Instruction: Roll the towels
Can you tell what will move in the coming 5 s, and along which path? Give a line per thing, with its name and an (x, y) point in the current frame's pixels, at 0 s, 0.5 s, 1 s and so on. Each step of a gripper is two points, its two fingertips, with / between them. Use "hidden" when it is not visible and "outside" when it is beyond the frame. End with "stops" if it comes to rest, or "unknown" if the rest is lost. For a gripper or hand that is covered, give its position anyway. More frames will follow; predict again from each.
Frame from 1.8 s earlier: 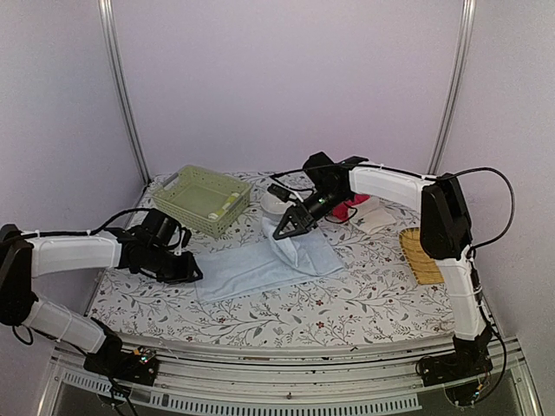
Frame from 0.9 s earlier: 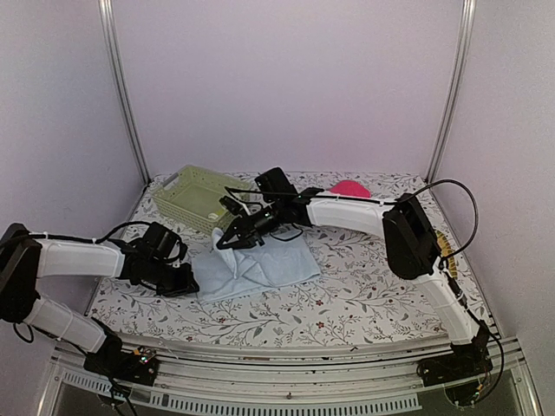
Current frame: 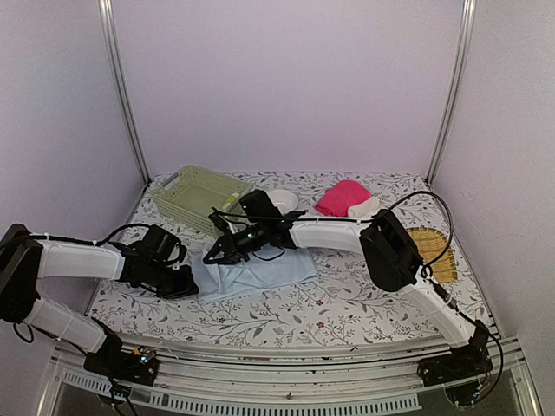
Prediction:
robot's left gripper: (195, 292)/(199, 291) (193, 289)/(198, 288) (183, 275)/(193, 268) (190, 287)/(200, 279) (192, 282)/(199, 277) (197, 269)/(197, 269) (184, 277)/(184, 277) (172, 266)/(177, 262) (223, 261)/(223, 261) (222, 280)/(222, 280) (225, 268)/(227, 268)
robot's right gripper: (205, 263)/(206, 263) (197, 260)/(203, 262) (233, 230)/(237, 228) (278, 245)/(282, 240) (283, 256)/(286, 252) (288, 254)/(291, 250) (291, 260)/(294, 257) (291, 259)/(295, 255) (281, 220)/(283, 217) (291, 241)/(294, 239) (312, 274)/(314, 271)

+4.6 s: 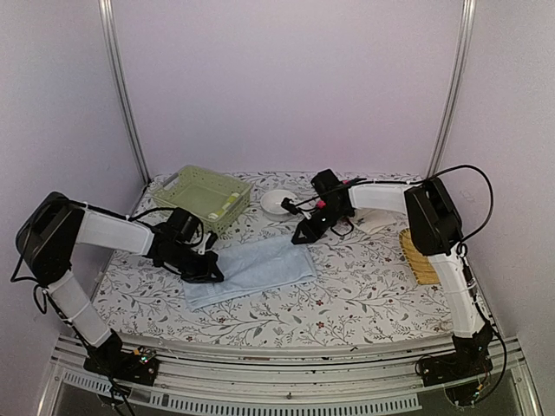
light blue towel: (249, 273) (252, 277) (254, 281) (255, 282) (258, 282) (269, 282) (310, 286) (322, 287) (318, 286) (307, 289) (306, 282)
robot's left gripper: (222, 279)/(222, 279) (231, 261)/(234, 261) (213, 202)/(243, 211) (196, 206)/(228, 214) (218, 241)/(224, 244) (247, 269)/(253, 272) (310, 264)/(318, 271) (308, 266)/(315, 275) (317, 326)/(319, 334) (284, 333)/(286, 340) (279, 312)/(283, 323)
robot's right gripper: (296, 244)/(298, 242) (312, 299)/(313, 295) (326, 227)/(337, 203) (354, 225)/(364, 206) (361, 203)/(368, 182) (364, 212)/(377, 188) (364, 207)/(381, 187) (361, 212)/(368, 202) (318, 230)/(321, 227) (313, 253)/(316, 251) (315, 248)/(319, 246)

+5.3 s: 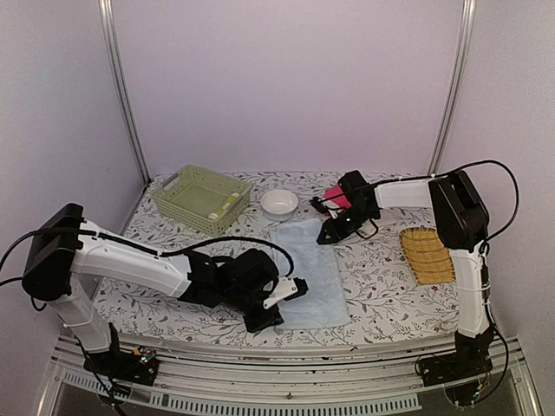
robot's left gripper: (276, 310)/(281, 322) (274, 303)/(280, 317) (282, 287)/(294, 320) (304, 244)/(304, 244) (305, 261)/(305, 261) (305, 272)/(305, 272) (303, 299)/(308, 314) (294, 317)/(296, 333) (295, 318)/(296, 333) (300, 316)/(301, 331) (303, 321)/(304, 329)
robot's right gripper: (321, 242)/(324, 241) (324, 240)/(330, 236) (342, 235)/(345, 228) (341, 253)/(345, 247) (343, 256)/(346, 249) (348, 262)/(350, 254) (339, 256)/(343, 249) (336, 262)/(340, 256) stops

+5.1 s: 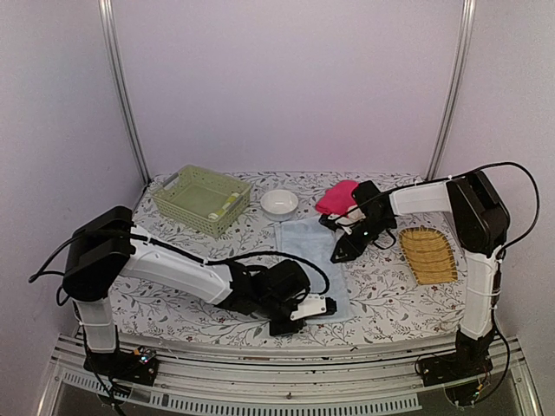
robot's left gripper: (303, 321)/(303, 326) (295, 331)/(295, 331) (302, 323)/(302, 323) (303, 321)/(303, 321) (302, 318)/(302, 318) (295, 322)/(295, 322) (289, 316)/(292, 328) (302, 314)/(305, 325) (306, 324)/(306, 325) (301, 321)/(302, 321) (283, 315)/(287, 328)
robot's right gripper: (333, 261)/(337, 256) (328, 260)/(332, 255) (357, 265)/(357, 253) (340, 327)/(335, 309) (330, 329)/(326, 311) (322, 319)/(322, 317) (323, 321)/(323, 320) stops

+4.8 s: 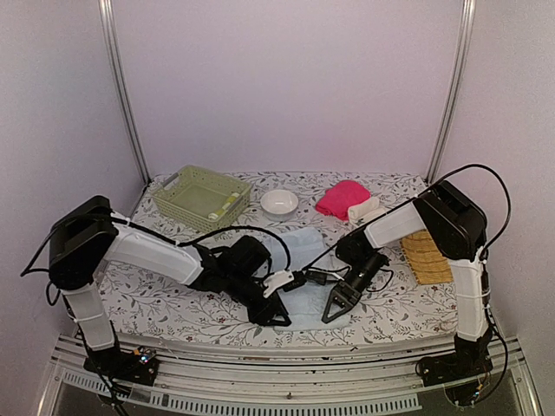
robot's left gripper: (287, 316)/(290, 325) (310, 311)/(312, 326) (312, 319)/(312, 335) (312, 320)/(312, 332) (312, 320)/(313, 322) (312, 312)/(313, 313) (312, 312)/(313, 312) (310, 309)/(310, 309) (309, 309)/(310, 309) (301, 308)/(304, 309) (261, 287)/(268, 295)
robot's right gripper: (326, 321)/(326, 321) (326, 320)/(326, 320) (326, 320)/(326, 320) (327, 319)/(327, 319) (344, 269)/(343, 265) (353, 311)/(350, 297) (328, 324)/(325, 308) (323, 321)/(321, 307) (320, 319)/(318, 303) (319, 319)/(318, 316) (319, 307)/(319, 305)

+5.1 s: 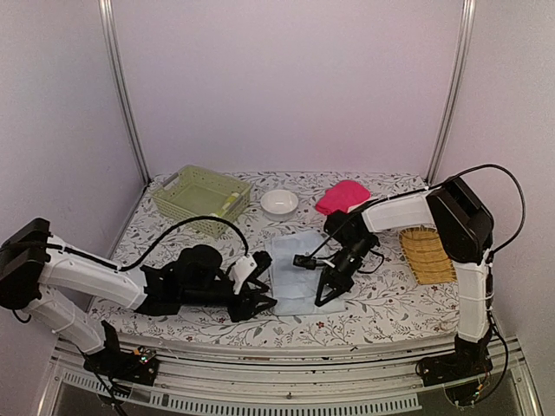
light blue towel: (302, 275) (302, 275) (301, 275) (299, 278) (295, 286) (293, 289) (293, 291) stops
robot's left gripper: (268, 289)/(276, 302) (305, 293)/(308, 310) (305, 305)/(305, 316) (303, 312)/(303, 317) (300, 315)/(300, 319) (301, 326)/(302, 329) (298, 325)/(299, 326) (299, 326)/(300, 326) (299, 326)/(300, 326) (283, 319)/(286, 322) (254, 294)/(261, 305)
robot's right gripper: (318, 304)/(318, 303) (319, 308)/(319, 307) (319, 308)/(319, 307) (318, 290)/(318, 287) (314, 283)/(316, 280) (318, 263)/(320, 258) (338, 269)/(335, 256) (318, 327)/(311, 309) (314, 334)/(308, 318) (307, 327)/(305, 322) (306, 324)/(305, 321)

